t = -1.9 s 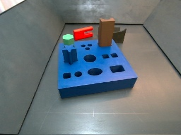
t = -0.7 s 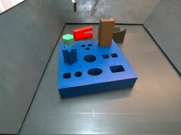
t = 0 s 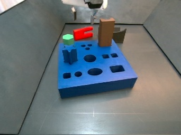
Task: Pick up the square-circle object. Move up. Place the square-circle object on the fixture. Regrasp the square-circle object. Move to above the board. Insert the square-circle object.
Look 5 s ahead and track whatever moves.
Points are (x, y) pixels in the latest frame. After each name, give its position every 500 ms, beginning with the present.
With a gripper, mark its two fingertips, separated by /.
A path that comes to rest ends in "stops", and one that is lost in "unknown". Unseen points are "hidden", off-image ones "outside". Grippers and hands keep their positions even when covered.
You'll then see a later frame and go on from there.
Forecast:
red square-circle peg: (83, 33) (83, 33) (83, 33) (82, 33) (81, 33) (82, 32) (83, 30) (83, 24) (83, 18) (83, 10) (82, 1)
gripper: (92, 24)/(77, 21) (91, 32)/(76, 28) (86, 38)/(74, 33) (80, 37)/(73, 34) (79, 37)/(74, 35) (80, 37)/(75, 34) (80, 36)/(75, 34) (81, 29)/(75, 27) (81, 24)/(75, 22) (81, 16)/(75, 13) (80, 6)/(74, 4)

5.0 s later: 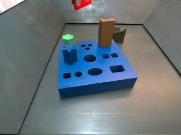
red square-circle peg: (82, 1) (85, 4) (91, 8) (98, 10) (108, 5) (112, 4) (113, 8) (112, 23) (112, 27) (112, 27) (112, 29)
gripper: (80, 6)/(74, 4) (87, 8)/(79, 7) (96, 12)/(88, 12) (104, 15)/(96, 15) (114, 5)/(105, 6) (120, 4)/(111, 4) (119, 6)/(111, 7) (118, 24)/(110, 23) (118, 26)/(110, 25) (123, 26)/(106, 26) (126, 13)/(108, 13)

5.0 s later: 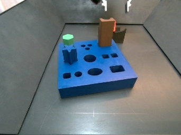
gripper: (126, 13)/(108, 13) (129, 1)/(109, 1) (130, 1)/outside (129, 1)/outside (128, 0)/outside outside outside outside (124, 1)/outside (121, 15)/(103, 15) (120, 25)/(103, 25)

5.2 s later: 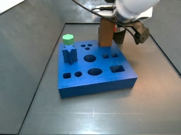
red square-circle peg: (112, 29) (112, 29) (114, 21) (119, 5) hidden hidden hidden (102, 1) (93, 1) (89, 1) (85, 2)
gripper: (120, 25)/(103, 25) (120, 25)/(103, 25) (119, 17)/(111, 17) (124, 3)/(115, 2) outside outside outside outside outside outside outside

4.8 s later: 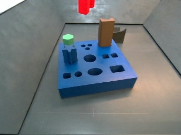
red square-circle peg: (86, 1) (84, 3) (83, 10) (80, 28) (80, 31) (75, 40) (72, 48) (73, 52) (73, 54) (71, 58) (71, 60)
gripper: outside outside outside (93, 18)/(84, 12) (92, 22)/(85, 16) (84, 33)/(80, 27) (81, 42)/(76, 35) (82, 47)/(79, 39) (81, 49)/(78, 41) (78, 54)/(76, 46) (77, 55)/(75, 48)

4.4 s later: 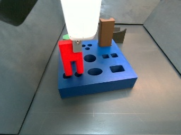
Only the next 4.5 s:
red square-circle peg: (72, 57) (71, 59) (70, 61) (70, 63) (70, 64) (72, 67) (72, 70) (71, 72) (70, 74) (70, 74)
gripper: (79, 53)/(77, 45) (77, 55)/(75, 48) (76, 58)/(74, 51) (74, 60)/(73, 53) (73, 62)/(71, 54) (79, 64)/(76, 56) (79, 68)/(76, 60) (77, 71)/(75, 63) (77, 73)/(75, 64) (77, 73)/(74, 64)

